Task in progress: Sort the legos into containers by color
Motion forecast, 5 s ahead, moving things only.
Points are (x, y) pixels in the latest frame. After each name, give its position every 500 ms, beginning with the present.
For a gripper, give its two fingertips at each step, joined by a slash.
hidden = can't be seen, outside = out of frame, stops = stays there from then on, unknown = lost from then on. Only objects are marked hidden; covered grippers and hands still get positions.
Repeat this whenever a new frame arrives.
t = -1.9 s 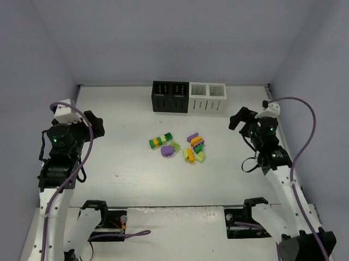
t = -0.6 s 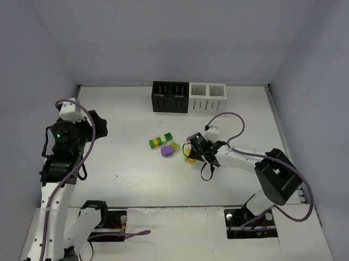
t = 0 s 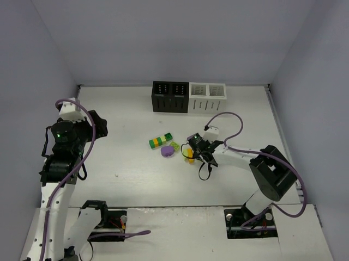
robot's left gripper: (86, 124)/(105, 121) (89, 124)/(107, 121) (93, 125)/(110, 121) (96, 125)/(113, 121) stops
robot's right gripper: (199, 154)/(205, 156) (209, 106)/(217, 107) (213, 86)/(220, 86) (213, 84)/(219, 83) (208, 87)/(221, 85) (183, 107)/(194, 100) (173, 143)/(180, 137) (173, 148)/(180, 141) (173, 148)/(176, 145) (180, 137)/(182, 135) (226, 78)/(230, 77)

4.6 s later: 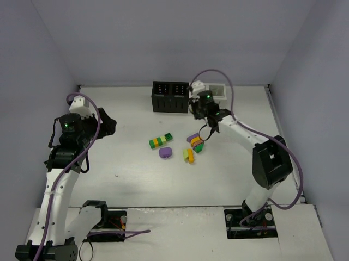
robot's right gripper: (195, 111)/(198, 110) (226, 80)/(230, 80) (219, 87)/(222, 86) (213, 89)/(222, 87) (177, 113)/(195, 104) (160, 156)/(173, 142) (162, 159)/(170, 150) (167, 147)/(174, 140) (198, 78)/(209, 75) (197, 91)/(206, 88) (194, 91)/(206, 86)

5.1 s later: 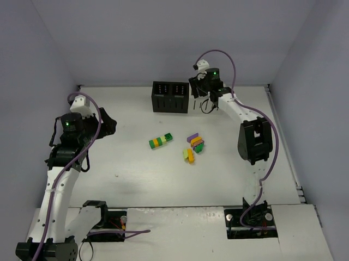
robot's right gripper: (194, 91)/(206, 86) (187, 98)/(196, 93) (166, 123)/(175, 119) (163, 134)/(172, 131) (163, 137)/(172, 134) (169, 138)/(176, 135) (170, 112)/(177, 109) (177, 80)/(185, 77) (173, 90)/(182, 87) (175, 96)/(187, 91) (191, 126)/(201, 124)

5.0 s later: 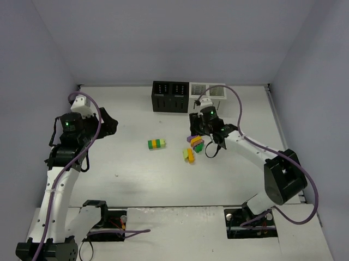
long orange brick: (190, 156) (190, 156) (190, 156) hidden (189, 153) (189, 142) (188, 142) (187, 141) (183, 137) (181, 120) (158, 84)
lime green rounded brick: (185, 154) (185, 154) (185, 154) (185, 154) (184, 152) (183, 143) (182, 143) (181, 143) (176, 142) (163, 139) (132, 114)
robot's left gripper: (100, 125)/(116, 122) (100, 125)/(116, 122) (100, 126)/(117, 122) (106, 127)/(122, 123) (141, 134)/(155, 133) (169, 137)/(180, 135) (177, 140)/(186, 139) (179, 139)/(184, 139) (173, 136)/(178, 137) (159, 136)/(165, 136) (126, 107)/(132, 106)
robot's right gripper: (191, 129)/(201, 127) (186, 152)/(196, 149) (187, 156)/(196, 154) (188, 158)/(193, 157) (187, 157)/(192, 155) (187, 147)/(191, 145) (186, 147)/(190, 145) (185, 147)/(189, 145) (182, 144)/(185, 141) (181, 126)/(186, 124) (160, 91)/(164, 88)

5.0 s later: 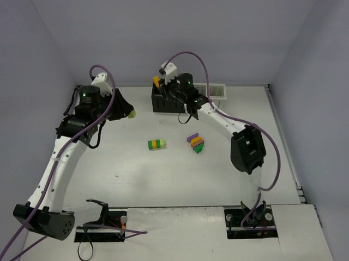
lime green rounded brick: (131, 113) (129, 121) (128, 119) (132, 118) (139, 117) (139, 116) (139, 114) (142, 113) (167, 104) hidden hidden
robot's left gripper: (126, 108)/(132, 108) (123, 116)/(129, 115) (124, 114)/(129, 113) (128, 114)/(133, 113) (135, 113)/(139, 112) (136, 112)/(139, 110) (136, 111)/(139, 110) (133, 112)/(141, 109) (123, 115)/(135, 111) (121, 117)/(133, 113) (121, 117)/(133, 113)
robot's right gripper: (158, 89)/(162, 86) (158, 93)/(161, 90) (159, 91)/(165, 85) (161, 98)/(168, 91) (150, 117)/(158, 106) (138, 122)/(147, 109) (136, 114)/(141, 108) (139, 113)/(142, 109) (188, 98)/(192, 96) (215, 84)/(220, 83) (211, 93)/(218, 91)

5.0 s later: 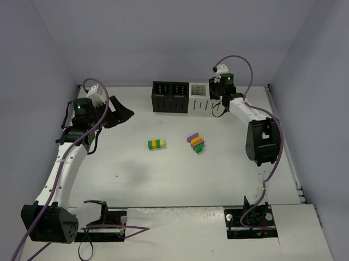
robot's left gripper: (121, 117)/(133, 113) (122, 117)/(134, 113) (141, 126)/(153, 132) (152, 136)/(160, 146) (154, 138)/(159, 148) (156, 140)/(158, 144) (159, 123)/(162, 129) (159, 129)/(161, 135) (158, 128)/(161, 134) (160, 128)/(162, 135) (163, 130)/(166, 136)
robot's right gripper: (211, 93)/(218, 92) (208, 90)/(219, 87) (200, 124)/(210, 121) (206, 126)/(215, 125) (206, 126)/(215, 125) (206, 126)/(215, 125) (193, 121)/(204, 119) (172, 125)/(180, 121) (164, 131)/(172, 128) (163, 130)/(168, 128) (172, 127)/(176, 126)

